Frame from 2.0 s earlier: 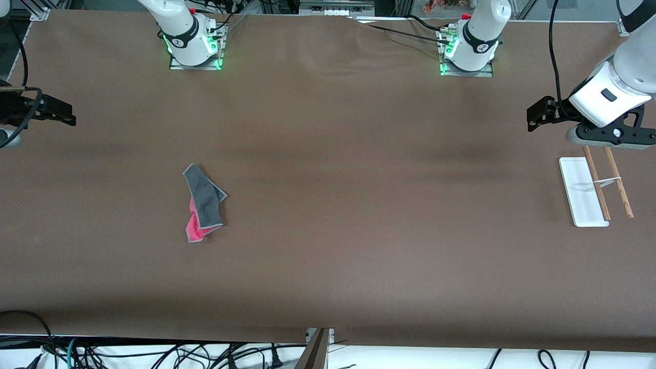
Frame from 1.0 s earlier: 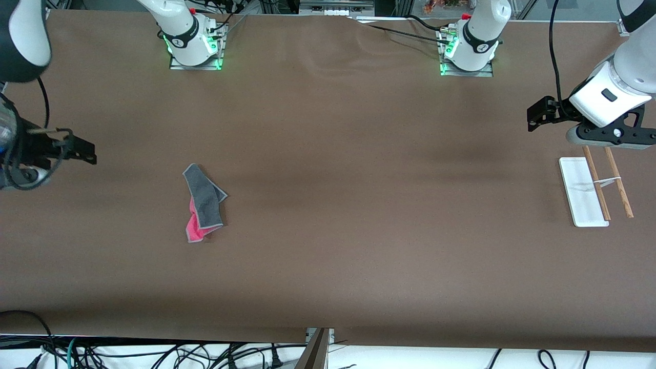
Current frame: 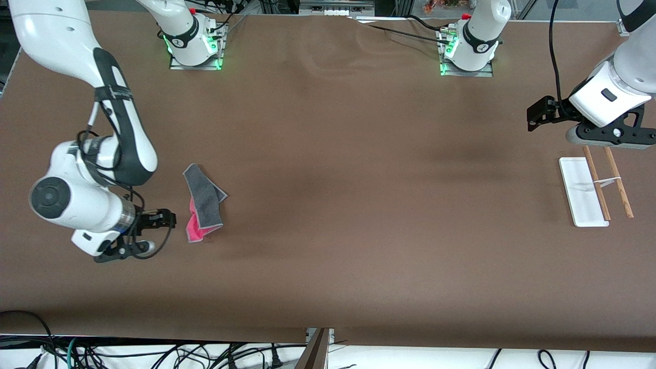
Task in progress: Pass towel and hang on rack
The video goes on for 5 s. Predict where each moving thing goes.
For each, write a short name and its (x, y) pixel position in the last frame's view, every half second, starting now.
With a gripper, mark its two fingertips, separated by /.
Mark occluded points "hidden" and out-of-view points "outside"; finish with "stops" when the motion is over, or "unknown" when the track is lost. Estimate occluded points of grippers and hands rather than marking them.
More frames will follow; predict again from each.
pink and gray towel: (204, 203) (204, 203) (204, 203) (204, 203) (204, 204) (202, 213) (233, 208) (292, 191) (325, 175) (356, 159) (371, 153)
robot's left gripper: (531, 127)/(572, 131) (531, 127)/(572, 131) (531, 127)/(572, 130) (531, 127)/(572, 130) (531, 127)/(572, 130) (531, 127)/(572, 130) (531, 127)/(573, 130) (531, 126)/(573, 130) (531, 126)/(573, 130) (521, 118)/(560, 125) (488, 125)/(513, 144)
robot's right gripper: (141, 232)/(172, 225) (164, 239)/(193, 232) (171, 239)/(193, 234) (180, 237)/(190, 234) (184, 234)/(192, 233) (189, 232)/(189, 232) (213, 210)/(213, 210) (277, 181)/(278, 180) (325, 161)/(326, 160) (357, 138)/(358, 138) (376, 127)/(376, 127)

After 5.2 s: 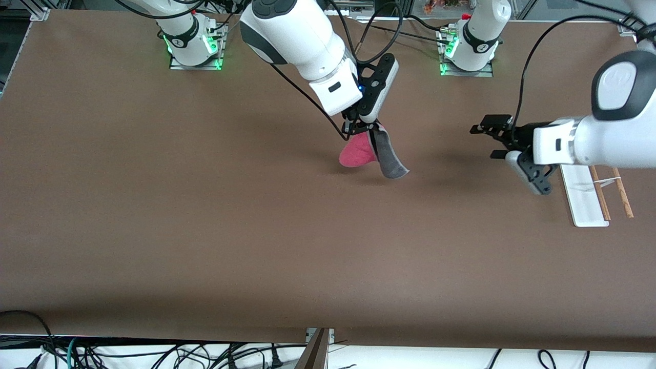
pink and gray towel: (373, 153) (370, 156) (374, 156) (381, 158) (384, 155) (380, 155) (381, 164) (386, 179) (426, 187) (495, 192) (557, 192)
robot's left gripper: (475, 129)/(494, 151) (442, 138)/(447, 167) (421, 143)/(420, 174) (408, 152)/(405, 184) (404, 153)/(400, 184) (395, 165)/(394, 171) (396, 169)/(396, 170) (399, 171)/(398, 172) (438, 167)/(438, 167) (525, 181)/(525, 182) (602, 177)/(603, 178)
robot's right gripper: (376, 128)/(376, 128) (375, 131)/(375, 130) (376, 132)/(376, 132) (388, 134)/(389, 133) (390, 133)/(391, 133) (390, 133)/(391, 133) (390, 134)/(391, 132) (383, 146)/(394, 120) (351, 164)/(370, 130) (267, 196)/(292, 166) (158, 208)/(193, 186)

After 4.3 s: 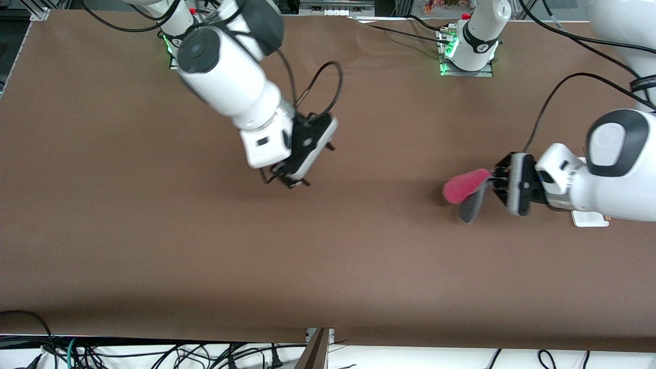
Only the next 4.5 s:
pink and gray towel: (467, 192) (529, 192) (591, 192) (612, 193) (612, 193) (607, 194) stops
robot's left gripper: (483, 175)/(483, 176) (576, 183)/(576, 183) (637, 175)/(638, 176) outside outside (652, 174)/outside outside outside (598, 153)/(630, 175) (560, 149)/(601, 159)
robot's right gripper: (307, 183)/(329, 151) (217, 205)/(247, 179) (79, 199)/(122, 184) (27, 166)/(74, 156) (40, 141)/(85, 139) (48, 133)/(92, 133) (51, 131)/(95, 130) (50, 125)/(94, 124) (52, 117)/(96, 115) (50, 119)/(93, 117)

